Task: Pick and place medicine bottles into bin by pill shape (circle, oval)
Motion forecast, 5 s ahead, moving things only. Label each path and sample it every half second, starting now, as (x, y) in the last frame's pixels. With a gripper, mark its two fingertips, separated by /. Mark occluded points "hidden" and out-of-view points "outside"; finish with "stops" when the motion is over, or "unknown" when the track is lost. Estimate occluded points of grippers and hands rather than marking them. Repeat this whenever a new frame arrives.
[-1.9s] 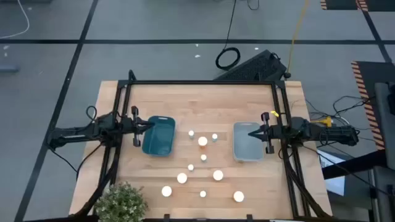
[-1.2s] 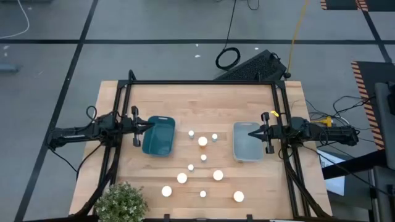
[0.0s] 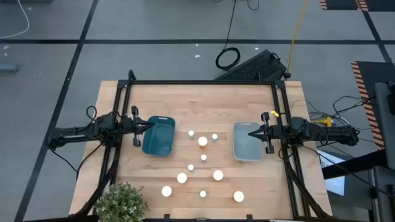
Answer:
robot's left gripper: (156, 124)/(156, 125) (156, 124)/(156, 125) (156, 124)/(156, 125) (156, 124)/(156, 125) (156, 124)/(156, 125) (156, 124)/(156, 126) (156, 124)/(156, 125) (156, 124)/(156, 125) (153, 122)/(153, 123) (143, 111)/(143, 112) (159, 112)/(159, 113)
robot's right gripper: (247, 136)/(247, 136) (247, 136)/(247, 136) (247, 136)/(247, 136) (247, 136)/(247, 136) (247, 136)/(247, 136) (250, 131)/(250, 131) (246, 122)/(246, 122) (242, 118)/(242, 118) (239, 120)/(239, 120) (234, 123)/(234, 123) (229, 127)/(229, 127)

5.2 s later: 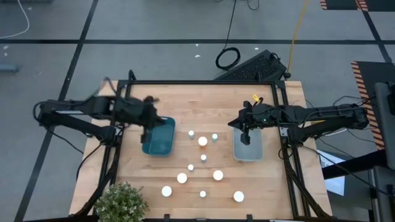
small blue bottle with white cap: (215, 138) (215, 138) (215, 138) (215, 138) (215, 138) (215, 138) (219, 135) (230, 129) (238, 127) stops
robot's left gripper: (167, 123)/(167, 124) (173, 124)/(173, 125) stops
robot's right gripper: (228, 124)/(228, 124) (220, 129)/(220, 126) (212, 137)/(214, 126) (212, 140)/(214, 129) (213, 141)/(214, 133) (214, 140)/(214, 137) (216, 138)/(217, 134) (229, 131)/(230, 127) (238, 129)/(239, 125) stops

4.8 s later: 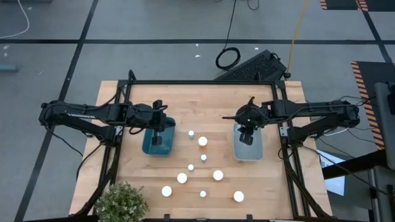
small blue bottle with white cap: (239, 127) (237, 127) (224, 128) (207, 126) (202, 122) (201, 121) (199, 119) (202, 120) (210, 121) (214, 121) (213, 123)
robot's left gripper: (176, 124)/(176, 125) (180, 123)/(180, 125) (193, 120)/(193, 130) (199, 120)/(198, 135) (200, 117)/(201, 129) (201, 119)/(201, 126) (199, 118)/(200, 123) (199, 117)/(199, 123) (212, 120)/(213, 125) (215, 120)/(216, 125) (214, 120)/(215, 128)
robot's right gripper: (238, 129)/(239, 125) (237, 131)/(238, 127) (225, 130)/(226, 126) (204, 128)/(205, 123) (202, 124)/(202, 119) (202, 124)/(202, 119) (203, 123)/(204, 114) (203, 132)/(204, 120) (211, 126)/(212, 117) (210, 125)/(211, 119) (210, 126)/(210, 121)

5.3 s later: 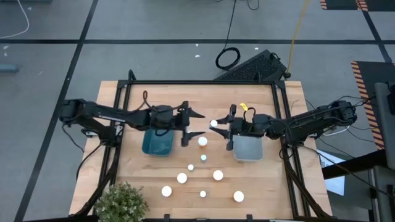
small blue bottle with white cap: (213, 125) (211, 125) (209, 125) (207, 126) hidden hidden hidden hidden (185, 125) (171, 125) (164, 125)
robot's left gripper: (204, 117)/(205, 132) (185, 112)/(187, 126) (206, 118)/(203, 133) (210, 120)/(207, 134) (210, 121)/(208, 131) (210, 122)/(208, 128) (209, 123)/(208, 129) (202, 122)/(201, 127) (190, 120)/(189, 126) (172, 122)/(173, 127) (162, 122)/(163, 127)
robot's right gripper: (210, 127)/(210, 122) (208, 123)/(208, 120) (205, 127)/(206, 123) (205, 129)/(205, 125) (205, 129)/(205, 125) (205, 129)/(205, 125) (205, 130)/(205, 125) (206, 135)/(207, 123) stops

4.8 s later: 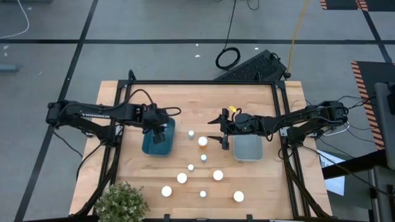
robot's left gripper: (165, 123)/(166, 127) (159, 122)/(161, 126) (158, 122)/(160, 127) (158, 118)/(161, 126) (166, 116)/(170, 124) (177, 115)/(179, 125) (190, 123)/(190, 132) (192, 126)/(191, 138) (192, 126)/(192, 136) (192, 128)/(191, 136) (192, 131)/(191, 136)
robot's right gripper: (207, 136)/(208, 124) (207, 136)/(208, 124) (207, 136)/(208, 124) (207, 136)/(208, 124) (207, 136)/(208, 124) (209, 137)/(209, 125) (217, 134)/(217, 122) (223, 133)/(223, 120) stops

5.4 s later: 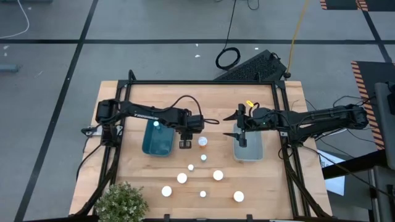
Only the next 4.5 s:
robot's left gripper: (190, 131)/(190, 136) (182, 129)/(182, 134) (168, 123)/(169, 129) (165, 127)/(165, 132) (166, 130)/(166, 135) (166, 129)/(166, 134) (165, 127)/(166, 132) (165, 124)/(166, 133) (167, 118)/(169, 128) (172, 120)/(173, 128)

